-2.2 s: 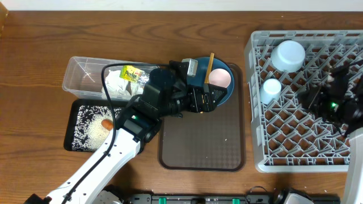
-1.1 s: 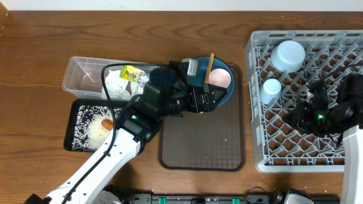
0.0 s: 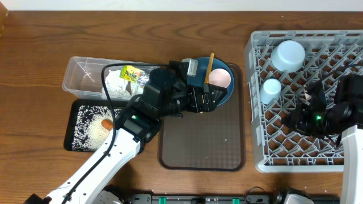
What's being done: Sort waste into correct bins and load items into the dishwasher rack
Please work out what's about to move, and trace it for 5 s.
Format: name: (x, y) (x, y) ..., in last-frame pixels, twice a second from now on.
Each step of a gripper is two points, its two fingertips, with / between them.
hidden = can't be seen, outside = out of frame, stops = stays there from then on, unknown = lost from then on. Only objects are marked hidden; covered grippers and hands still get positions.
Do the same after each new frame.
robot's left gripper: (206, 89)/(226, 91) (206, 89)/(226, 91) (206, 89)/(226, 91) (206, 89)/(226, 91) (206, 89)/(226, 91) (206, 89)/(226, 91) (206, 89)/(226, 91) (205, 90)/(225, 92) (159, 103)/(181, 97) (157, 104)/(181, 101) (159, 106)/(184, 104)
robot's right gripper: (282, 121)/(282, 121) (282, 122)/(282, 122) (282, 122)/(282, 122) (282, 122)/(282, 122) (282, 121)/(282, 122) (283, 122)/(284, 122) (281, 122)/(285, 124) (277, 122)/(283, 124) (266, 119)/(273, 120) (235, 106)/(244, 103) (229, 92)/(239, 90)

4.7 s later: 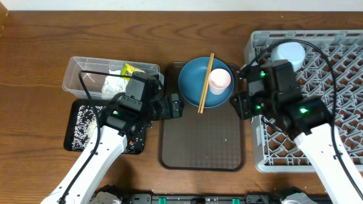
wooden chopstick: (205, 83) (205, 83) (205, 83) (205, 83) (205, 83) (205, 83) (205, 83) (204, 83) (198, 83) stops
robot's left gripper: (159, 105)/(184, 103) (158, 106)/(183, 104) (160, 103)/(184, 101) (177, 88)/(194, 89) (197, 79)/(213, 80) (197, 91)/(212, 91) (190, 95)/(203, 96) (190, 91)/(202, 92) (192, 95)/(204, 97) (191, 92)/(203, 94) (190, 87)/(203, 88)
robot's right gripper: (230, 99)/(239, 97) (226, 88)/(236, 87) (223, 82)/(233, 80) (236, 83)/(247, 82) (259, 99)/(271, 99) (260, 106)/(272, 105) (260, 108)/(272, 107) stops

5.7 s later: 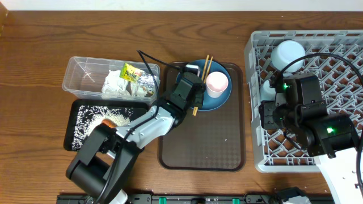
wooden chopstick: (201, 85) (199, 85) (197, 85) (196, 83) (196, 80) (191, 84) stops
robot's left gripper: (189, 86)/(201, 88) (190, 87)/(200, 89) (191, 91)/(198, 92) (195, 88)/(197, 88) (194, 85)/(196, 86) (189, 89)/(191, 89) (190, 88)/(197, 89) (209, 76)/(218, 78) (205, 80)/(214, 82) (205, 83)/(212, 84) (205, 83)/(212, 84)

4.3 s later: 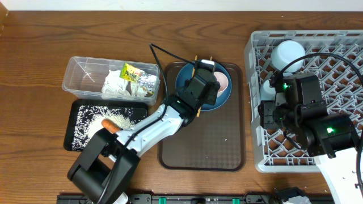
pink cup: (217, 84) (217, 84) (218, 84) (219, 84) (220, 84) (216, 87) (227, 95) (233, 95) (234, 91) (232, 93) (230, 100)
robot's left gripper: (205, 81)/(214, 83) (206, 83)/(212, 84) (205, 84)/(211, 86) (208, 84)/(209, 84) (209, 79)/(210, 79) (201, 82)/(201, 82) (213, 86)/(213, 86) (217, 91)/(217, 91) (215, 92)/(215, 91) (214, 95)/(214, 95) (211, 100)/(211, 100)
robot's right gripper: (259, 109)/(273, 108) (259, 109)/(274, 109) (259, 109)/(274, 109) (259, 109)/(274, 109) (258, 109)/(274, 109) (254, 110)/(281, 106) (240, 138)/(255, 113) (237, 136)/(247, 111) (235, 127)/(249, 97) (241, 131)/(259, 101) (238, 131)/(253, 97)

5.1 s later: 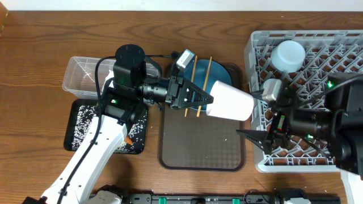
pink cup: (230, 101) (231, 101) (230, 100) (229, 99) (229, 98) (229, 96) (248, 96) (275, 105) (296, 114) (292, 121) (280, 115)
robot's left gripper: (211, 101)/(211, 101) (212, 101)/(212, 101) (212, 101)/(212, 100) (212, 100)/(212, 100) (213, 100)/(213, 100) (209, 94)/(209, 94) (191, 78)/(193, 77) (184, 86)/(187, 85) (175, 88)/(196, 86) stops
robot's right gripper: (237, 130)/(250, 96) (235, 124)/(243, 95) (236, 119)/(242, 97) (236, 117)/(241, 96) (236, 116)/(241, 95) (236, 114)/(242, 94) (268, 89)/(287, 85) (290, 108)/(311, 111) (291, 127)/(313, 131) (288, 134)/(309, 137) (277, 120)/(296, 122)

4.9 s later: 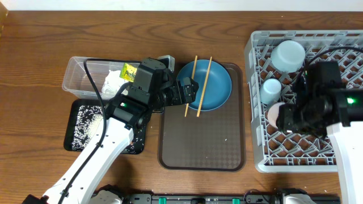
pink cup: (280, 116) (277, 113) (275, 114) (274, 116) (273, 117) stops
robot's right gripper: (278, 123)/(297, 125) (273, 117)/(292, 119) (272, 119)/(290, 121) (270, 123)/(287, 125) (270, 123)/(287, 125) (268, 123)/(289, 126) (265, 115)/(287, 118) (244, 94)/(264, 95) (224, 103)/(245, 101) (224, 107)/(246, 105) (218, 111)/(239, 108)

